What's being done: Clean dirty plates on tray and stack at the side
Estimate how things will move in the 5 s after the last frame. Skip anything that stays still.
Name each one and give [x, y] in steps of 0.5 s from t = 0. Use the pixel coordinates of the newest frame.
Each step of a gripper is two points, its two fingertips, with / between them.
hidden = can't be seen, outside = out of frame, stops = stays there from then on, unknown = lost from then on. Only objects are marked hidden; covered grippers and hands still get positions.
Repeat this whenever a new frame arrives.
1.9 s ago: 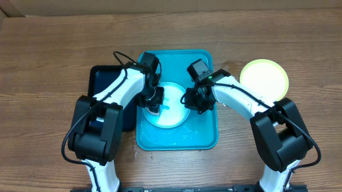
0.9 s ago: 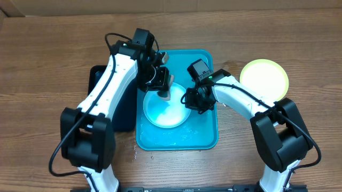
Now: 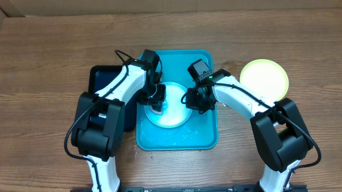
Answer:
green sponge: [156, 108] [175, 106] [166, 93] [156, 110] [176, 111] [170, 99] [153, 106] [154, 100] [155, 93] [143, 98] [127, 105]
robot's left gripper: [160, 104]/[160, 104] [178, 105]/[178, 105] [167, 92]/[167, 92] [159, 107]/[159, 107] [178, 112]/[178, 112] [168, 94]/[168, 94] [154, 106]/[154, 106] [165, 106]/[165, 106] [163, 96]/[163, 96] [121, 95]/[121, 95] [117, 108]/[119, 108]

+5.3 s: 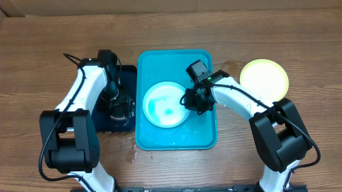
light blue plate: [166, 105] [167, 105] [167, 105] [166, 105] [164, 105] [163, 105] [164, 97] [167, 73] [133, 70] [104, 66] [91, 64]
robot's left gripper: [109, 109]/[125, 106] [91, 73]/[112, 66] [54, 97]/[90, 83] [62, 91]/[96, 78] [74, 86]/[105, 75] [80, 83]/[109, 73] [66, 63]/[101, 57] [49, 54]/[89, 48] stops
robot's right gripper: [190, 110]/[192, 110] [187, 107]/[193, 107] [189, 106]/[194, 106] [185, 108]/[190, 108] [188, 109]/[188, 109] [188, 110]/[188, 110] [188, 103]/[188, 103] [192, 78]/[192, 78] [164, 67]/[164, 67] [132, 59]/[132, 59] [115, 57]/[115, 57]

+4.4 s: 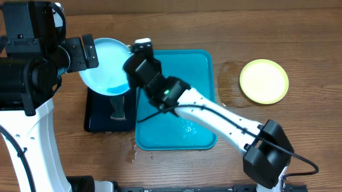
light blue plate: [107, 67] [91, 64] [92, 63] [93, 57] [92, 56] [102, 64] [108, 63] [119, 44] [185, 49] [252, 53] [273, 73]
robot's right gripper: [137, 63]/[137, 63] [117, 56]/[117, 56] [115, 53]/[115, 53] [116, 49]/[116, 49] [116, 49]/[116, 49] [128, 58]/[128, 58] [137, 59]/[137, 58] [152, 43]/[152, 43] [205, 41]/[205, 41] [281, 65]/[281, 65] [296, 90]/[296, 90]

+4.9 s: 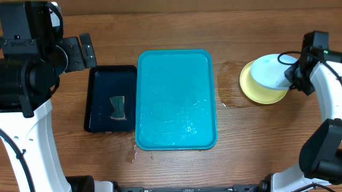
light blue plate: [275, 71] [264, 82] [263, 81] [264, 81] [264, 82] [258, 85] [254, 87] stops
yellow plate: [264, 82] [264, 82] [264, 82] [264, 82] [264, 83] [258, 85] [254, 87] stops
robot's right gripper: [299, 86]/[299, 86] [285, 99]/[290, 102] [266, 87]/[279, 94] [237, 83]/[250, 83] [234, 91]/[247, 91] [227, 95]/[240, 95] [222, 99]/[237, 99] [225, 65]/[250, 65] [228, 65]/[254, 65] [228, 65]/[254, 65] [228, 63]/[254, 62]

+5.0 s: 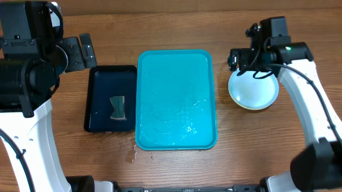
robot's right gripper: [228, 63]/[254, 62] [243, 50]/[277, 46] [268, 75]/[314, 65] [268, 113]/[311, 104] [268, 150]/[309, 143] [269, 147]/[311, 139] [259, 118]/[300, 104] [256, 114]/[300, 98] [254, 104]/[292, 96] [243, 109]/[273, 105] [243, 110]/[273, 106]

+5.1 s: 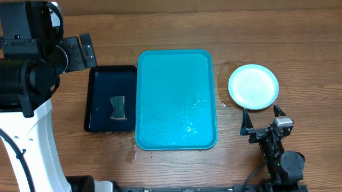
robot's left gripper: [47, 54]/[87, 47] [47, 54]/[87, 47] [47, 54]/[87, 47] [47, 54]/[87, 47] [29, 67]/[75, 58] [5, 112]/[59, 99] [26, 139]/[75, 130] [36, 126]/[83, 121] [65, 97]/[106, 102] [78, 105]/[116, 113] [92, 103]/[124, 108]

